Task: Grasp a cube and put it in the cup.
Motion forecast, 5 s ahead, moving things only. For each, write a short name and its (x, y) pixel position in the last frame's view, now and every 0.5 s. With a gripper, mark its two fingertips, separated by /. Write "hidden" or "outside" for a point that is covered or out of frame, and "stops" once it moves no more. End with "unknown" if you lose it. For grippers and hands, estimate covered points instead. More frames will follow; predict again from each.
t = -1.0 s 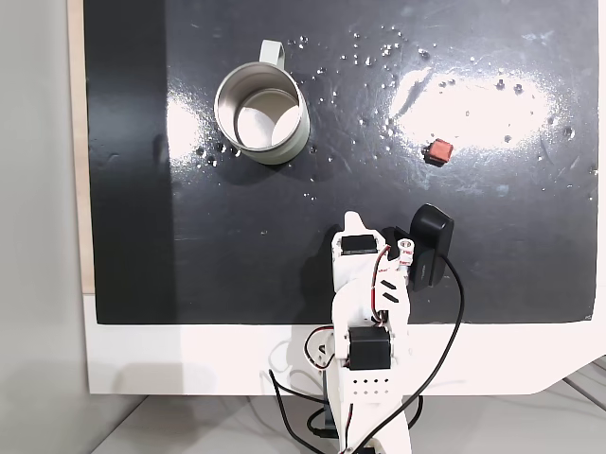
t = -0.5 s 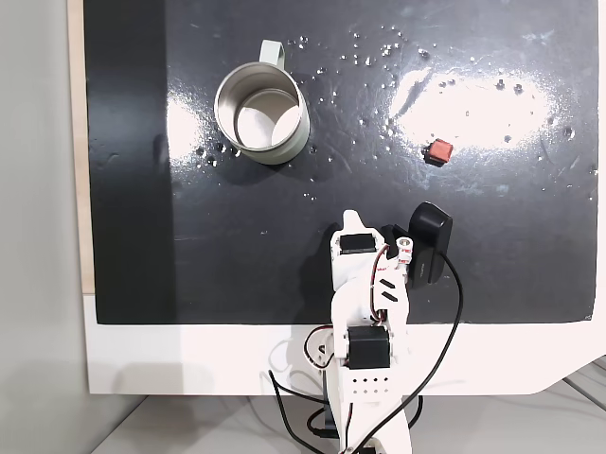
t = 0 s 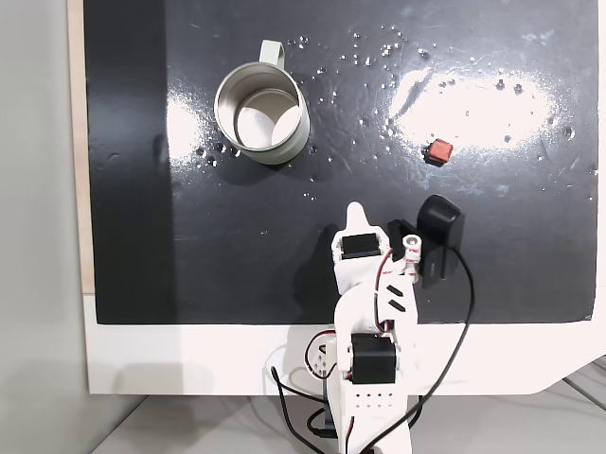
gripper: (367, 207)/(367, 207) (418, 172)/(418, 172) (436, 168)/(436, 168) (451, 157)/(451, 157) (451, 165)/(478, 117) (451, 162)/(476, 116) (444, 168)/(466, 124) (438, 170)/(447, 151) (443, 171)/(448, 160) (453, 142)/(460, 129) (393, 112)/(398, 97)

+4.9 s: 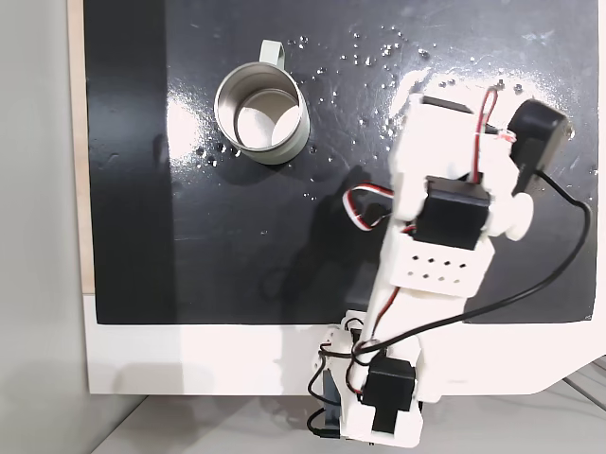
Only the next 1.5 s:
gripper: (415, 121)/(421, 106) (302, 88)/(303, 74) (255, 116)/(253, 104) (260, 127)/(253, 83)

